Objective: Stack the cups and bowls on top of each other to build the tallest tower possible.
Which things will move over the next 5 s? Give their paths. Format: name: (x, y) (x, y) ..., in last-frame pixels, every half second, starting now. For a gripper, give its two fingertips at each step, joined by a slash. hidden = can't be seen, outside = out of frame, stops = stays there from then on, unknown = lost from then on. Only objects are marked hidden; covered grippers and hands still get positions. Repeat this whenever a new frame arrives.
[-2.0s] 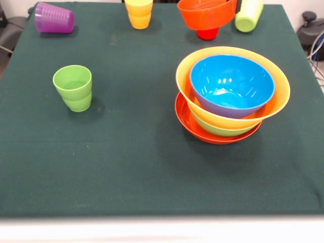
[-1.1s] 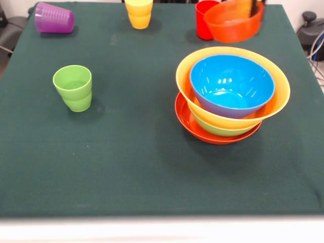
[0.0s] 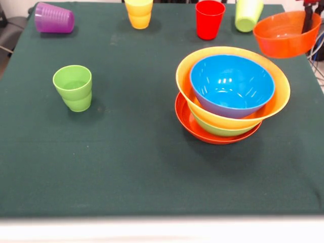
translucent orange bowl: (287, 34) (261, 42) (257, 43) (248, 49) (247, 65) (244, 75) (241, 76) stops
gripper: (312, 37)/(312, 37) (291, 45)/(291, 45) (285, 46)/(285, 46) (279, 52)/(279, 52) (269, 60)/(265, 60) (275, 60)/(254, 63) (283, 60)/(261, 63) (285, 61)/(263, 65) (287, 61)/(266, 65) (277, 68)/(254, 73) (280, 66)/(259, 71)

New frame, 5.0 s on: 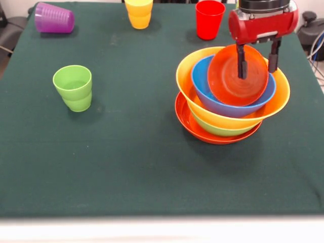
translucent orange bowl: (238, 75) (252, 67) (270, 55) (245, 75) (242, 77) stops
gripper: (274, 71)/(252, 76) (302, 52)/(283, 57) (321, 26)/(303, 30) (306, 15)/(289, 17) outside outside outside outside outside (269, 10)/(252, 12) (260, 18)/(243, 19)

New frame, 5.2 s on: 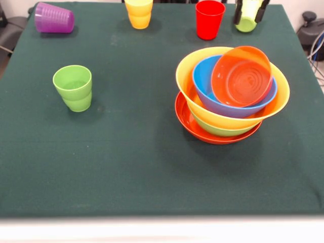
gripper: (258, 22)/(242, 23) (259, 34)/(247, 35) (261, 38)/(261, 38) (270, 44)/(270, 44) (270, 66)/(270, 66) (262, 75)/(262, 75) (264, 74)/(264, 74) (267, 71)/(267, 71) (269, 54)/(269, 54) (274, 39)/(274, 39) (276, 37)/(276, 37)

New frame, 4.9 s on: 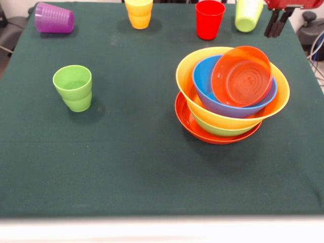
translucent orange bowl: (242, 77) (242, 77) (242, 77) (241, 77) (237, 77) (234, 77) (236, 76) (239, 76) stops
gripper: (276, 36)/(276, 36) (280, 41)/(280, 41) (288, 49)/(288, 49) (287, 63)/(287, 63) (266, 72)/(266, 72) (260, 74)/(260, 74) (264, 74)/(264, 74) (271, 72)/(271, 72) (274, 50)/(274, 50) (269, 41)/(269, 41) (262, 47)/(262, 47)

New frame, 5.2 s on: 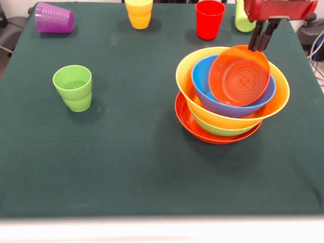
translucent orange bowl: (239, 76) (239, 76) (239, 76) (239, 77) (238, 77) (237, 76) (235, 78) (238, 88) (247, 95) (245, 95) (241, 90)
blue bowl: (233, 86) (233, 86) (233, 86) (233, 86) (234, 83) (235, 81) (233, 82) (235, 84) (244, 89) (246, 90) (243, 87)
large yellow bowl: (233, 88) (233, 88) (233, 88) (233, 88) (233, 85) (234, 82) (232, 84) (230, 84) (239, 87) stops
green bowl: (226, 105) (226, 105) (226, 105) (226, 105) (226, 104) (227, 103) (226, 103) (224, 102) (231, 106) stops
shallow red bowl: (219, 111) (219, 111) (219, 111) (219, 111) (219, 111) (219, 111) (219, 111) (220, 112) (226, 115) stops
gripper: (260, 51)/(260, 51) (245, 63)/(245, 63) (239, 68)/(239, 68) (239, 73)/(239, 73) (237, 80)/(237, 80) (233, 81)/(233, 81) (235, 82)/(235, 82) (245, 99)/(245, 99) (256, 106)/(256, 106) (251, 97)/(251, 97) (242, 88)/(242, 88)

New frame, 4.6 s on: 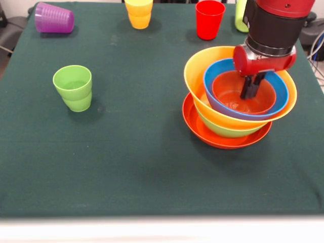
translucent orange bowl: (244, 94) (240, 89) stops
gripper: (251, 97)/(251, 97) (242, 88)/(242, 88) (236, 81)/(236, 81) (256, 45)/(256, 45) outside outside outside outside (177, 13)/(177, 13) (185, 45)/(181, 46) (189, 62)/(169, 66)

